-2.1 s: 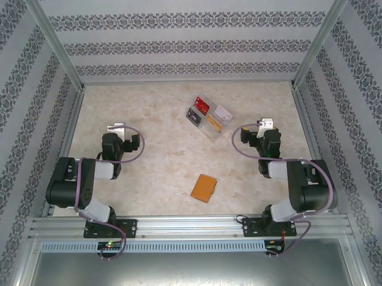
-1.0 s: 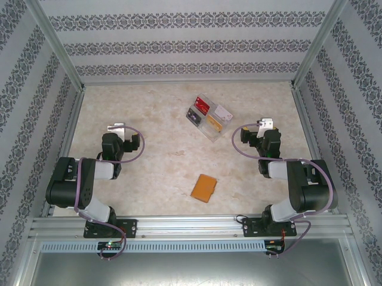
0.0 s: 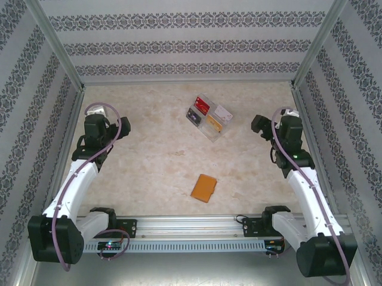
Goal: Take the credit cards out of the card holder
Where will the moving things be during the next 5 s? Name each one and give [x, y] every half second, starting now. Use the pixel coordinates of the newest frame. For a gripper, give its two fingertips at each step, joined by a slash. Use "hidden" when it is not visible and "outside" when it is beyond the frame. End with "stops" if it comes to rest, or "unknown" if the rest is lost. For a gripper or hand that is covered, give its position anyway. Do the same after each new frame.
orange card holder: [204, 188] [204, 188] [204, 187] [201, 179] [197, 170] [194, 162] [194, 162] [195, 161] [194, 161] [195, 156] [200, 151]
robot's left gripper: [89, 128]/[111, 119] [94, 128]/[115, 120] [96, 128]/[117, 120] [104, 131]/[125, 123] [132, 136]/[150, 130] [174, 151]/[183, 148] [180, 153]/[184, 152] [180, 154]/[183, 153] [179, 154]/[183, 153] [147, 135]/[164, 129] [119, 141]/[138, 132]
robot's right gripper: [257, 118]/[277, 126] [210, 159]/[226, 159] [203, 180]/[216, 177] [194, 160]/[207, 158] [199, 156]/[211, 158] [197, 157]/[205, 159] [197, 156]/[204, 159] [196, 155]/[201, 158] [194, 154]/[197, 156] [197, 146]/[199, 146] [194, 145]/[197, 143]

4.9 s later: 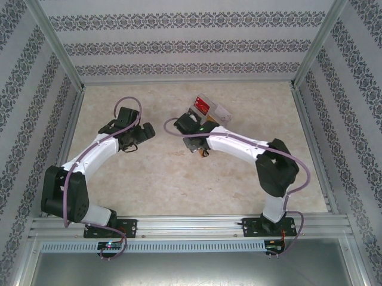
orange card holder: [200, 148] [199, 161] [198, 161] [197, 161] [192, 162] [191, 164] [189, 164] [190, 163] [191, 161] stops
robot's left gripper: [120, 138]/[140, 129] [123, 142]/[141, 133] [156, 136]/[172, 131] [193, 142]/[200, 141] [180, 150]/[187, 149] [174, 149]/[183, 147] [172, 153]/[181, 152] [172, 156]/[180, 154] [176, 157]/[183, 155] [179, 156]/[182, 154] [182, 154]/[183, 153]
robot's right gripper: [195, 140]/[197, 139] [182, 158]/[190, 153] [204, 166]/[210, 166] [208, 165]/[210, 166] [202, 157]/[204, 157] [198, 160]/[201, 161] [195, 162]/[198, 163] [194, 156]/[198, 157] [193, 161]/[196, 161] [193, 159]/[196, 159] [192, 158]/[199, 159]

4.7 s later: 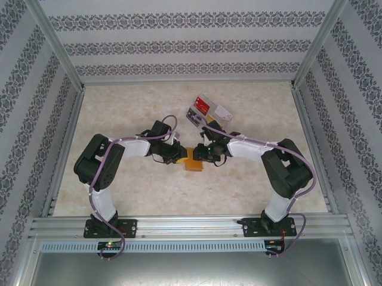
orange card holder: [193, 159] [193, 159] [193, 159] [191, 159] [189, 158] [186, 157] stops
robot's left gripper: [181, 154]/[183, 153] [182, 153]/[183, 153] [181, 152]/[181, 152] [172, 155]/[182, 151] [149, 140]/[167, 132] [129, 145]/[147, 135] [138, 149]/[155, 140] [171, 142]/[179, 139] [183, 146]/[185, 145] [182, 147]/[184, 147] [173, 141]/[175, 141]
robot's right gripper: [193, 158]/[199, 159] [191, 159]/[199, 159] [199, 157]/[203, 157] [202, 157]/[205, 157] [200, 153]/[201, 153] [181, 148]/[182, 148] [192, 148]/[194, 148] [201, 151]/[203, 151] [202, 151]/[208, 152] [189, 146]/[193, 147] [186, 154]/[190, 155]

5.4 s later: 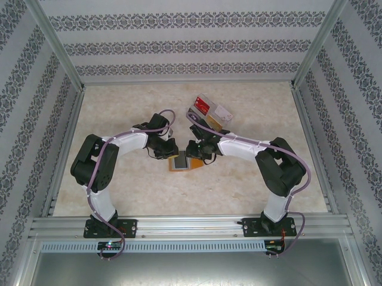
black credit card: [180, 160] [181, 160] [181, 160] [182, 160] [184, 159] [184, 159] [184, 159] [185, 159] [186, 159] [187, 157] [190, 152]

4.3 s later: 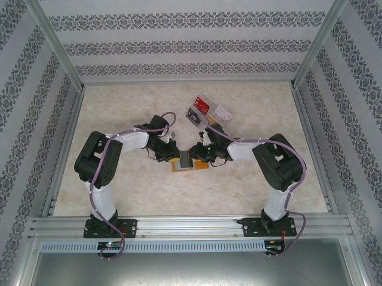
black credit card: [186, 159] [189, 154] [192, 149] [195, 142] [187, 126] [189, 122] [188, 119] [193, 116] stops
robot's left gripper: [171, 156]/[172, 156] [171, 156]/[172, 156] [170, 155]/[176, 153] [163, 130]/[177, 125] [178, 118]/[184, 113] [182, 110]/[183, 110] [180, 108]/[181, 107] [146, 131]/[160, 122] [134, 137]/[152, 129] [134, 138]/[153, 131] [136, 139]/[154, 132]
robot's right gripper: [188, 156]/[192, 157] [188, 156]/[190, 157] [195, 152]/[195, 152] [199, 138]/[199, 138] [192, 123]/[192, 123] [193, 119]/[194, 121] [188, 122]/[189, 122] [193, 120]/[193, 120] [194, 115]/[194, 115] stops

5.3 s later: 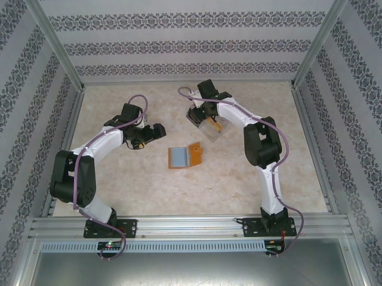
robot's left gripper: [137, 139]/[155, 132] [134, 139]/[152, 132] [128, 142]/[146, 133] [134, 142]/[150, 135] [153, 147]/[162, 143] [163, 154]/[170, 151] [166, 156]/[172, 153] [173, 152]/[176, 151] [179, 150]/[184, 147] [185, 150]/[194, 144] [180, 147]/[192, 142]
robot's right gripper: [193, 116]/[197, 113] [189, 118]/[198, 115] [175, 157]/[183, 156] [181, 161]/[189, 161] [184, 162]/[189, 162] [185, 162]/[190, 162] [185, 162]/[190, 162] [185, 161]/[190, 162] [189, 155]/[195, 156] [197, 152]/[204, 153] [195, 151]/[202, 151]

